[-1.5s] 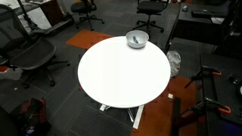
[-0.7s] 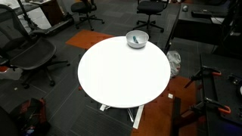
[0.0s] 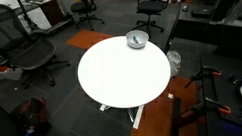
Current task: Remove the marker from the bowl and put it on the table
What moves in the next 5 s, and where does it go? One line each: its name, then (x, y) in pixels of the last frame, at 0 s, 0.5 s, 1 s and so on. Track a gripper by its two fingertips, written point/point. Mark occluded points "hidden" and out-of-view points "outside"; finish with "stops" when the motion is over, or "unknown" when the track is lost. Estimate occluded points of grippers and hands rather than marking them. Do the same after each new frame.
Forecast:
gripper: (211, 18)/(208, 29) (191, 17)/(182, 24) (176, 16)/(164, 20) (166, 18)/(153, 21) (155, 21)/(143, 23) (149, 26)/(137, 28) (146, 30)/(134, 32) (143, 32)/(132, 34) (143, 37)/(132, 39) (142, 39)/(133, 41) (138, 40)/(135, 41)

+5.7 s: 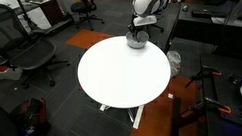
teal-capped marker: (136, 38) (136, 35) (136, 33) (139, 38) (142, 47) (145, 53) (144, 56) (142, 61) stops
gripper: (136, 35)/(134, 36) (136, 27)/(134, 28) (135, 27)/(133, 28) (136, 36)/(134, 37) (140, 44)/(138, 46) (143, 52)/(142, 53) (143, 53)/(141, 55) (144, 51)/(139, 55) (144, 45)/(136, 52) (145, 39)/(137, 46) (152, 30)/(144, 39)

